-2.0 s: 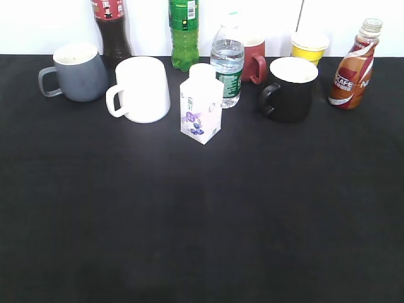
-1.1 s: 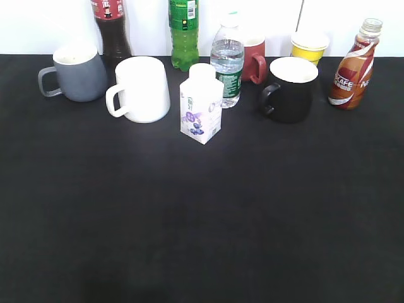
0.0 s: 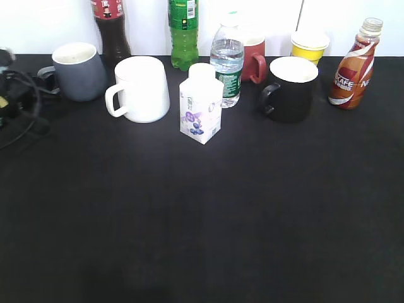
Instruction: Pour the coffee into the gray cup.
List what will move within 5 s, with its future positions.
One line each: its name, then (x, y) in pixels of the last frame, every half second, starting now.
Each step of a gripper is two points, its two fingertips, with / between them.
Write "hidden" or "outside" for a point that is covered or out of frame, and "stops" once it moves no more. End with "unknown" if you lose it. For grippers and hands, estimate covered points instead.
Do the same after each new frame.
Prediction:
gray mug: (76, 73) (68, 87) (60, 101) (62, 110) (64, 114) (64, 114) (64, 114) (69, 119) (97, 130) (118, 156) (124, 162)
Nescafe coffee bottle: (355, 67) (355, 67) (355, 67) (355, 67) (355, 67) (356, 66) (355, 66) (371, 44) (265, 39) (208, 51) (196, 64)
robot's left gripper: (32, 79)/(52, 80) (41, 75)/(43, 75) (14, 68)/(17, 69) (37, 86)/(39, 87) (38, 89)/(40, 90) (38, 89)/(40, 90) (38, 89)/(40, 90) (38, 89)/(41, 91) (77, 96)/(79, 98) (105, 111)/(107, 113) (111, 115)/(113, 117)
robot's right gripper: outside outside outside outside (379, 79)/outside (345, 83)/(379, 82) (334, 82)/(364, 82) (342, 72)/(371, 71) (231, 71)/(261, 57) (188, 90)/(213, 60) (190, 85)/(206, 44)

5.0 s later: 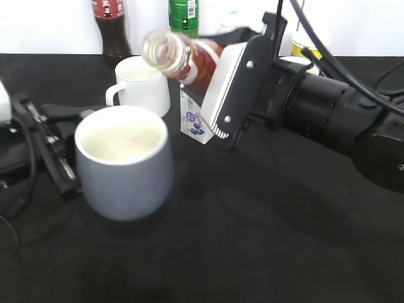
gray mug: (124, 162) (128, 164) (131, 149) (144, 159) (145, 160) (145, 161) (145, 161) (145, 162) (146, 162) (146, 163) (141, 152)
Nescafe coffee bottle: (196, 64) (196, 58) (196, 55) (197, 60) (196, 64) (196, 64) (196, 64) (196, 64) (196, 65) (196, 64) (202, 50)
robot's left gripper: (111, 115)/(113, 117) (118, 117)/(119, 120) (117, 104)/(119, 106) (129, 111)/(132, 114) stops
robot's right gripper: (190, 85)/(206, 44) (193, 81)/(204, 38) (198, 65)/(210, 21) (200, 65)/(208, 21) (201, 63)/(206, 19) (201, 63)/(206, 19) (201, 62)/(206, 18) (201, 61)/(206, 18) (201, 61)/(205, 18) (201, 61)/(205, 17) (197, 66)/(210, 22)

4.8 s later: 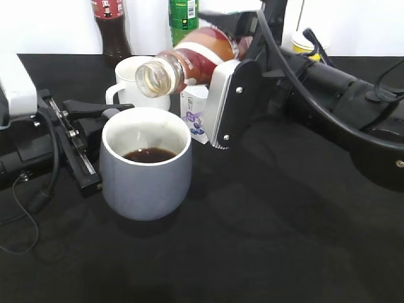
gray mug: (146, 163) (132, 128) (53, 67) (60, 64) (75, 73) stops
Nescafe coffee bottle: (196, 59) (217, 32) (222, 30) (223, 32) (228, 28) (233, 28) (298, 34) (363, 40) (364, 51) (351, 61) (350, 61)
robot's left gripper: (130, 112)/(133, 116) (119, 99)/(122, 102) outside/(1, 46) (32, 46)/(36, 47) (48, 59)/(55, 61) (23, 72)/(41, 75) outside/(7, 38) outside/(12, 42) outside/(12, 42) outside/(13, 51) outside
robot's right gripper: (199, 62)/(208, 18) (187, 55)/(219, 36) (188, 57)/(220, 39) (189, 62)/(220, 45) (193, 59)/(225, 44) (197, 57)/(229, 43) outside (359, 48)/(390, 48) (328, 76)/(354, 74) (348, 92)/(382, 87) outside

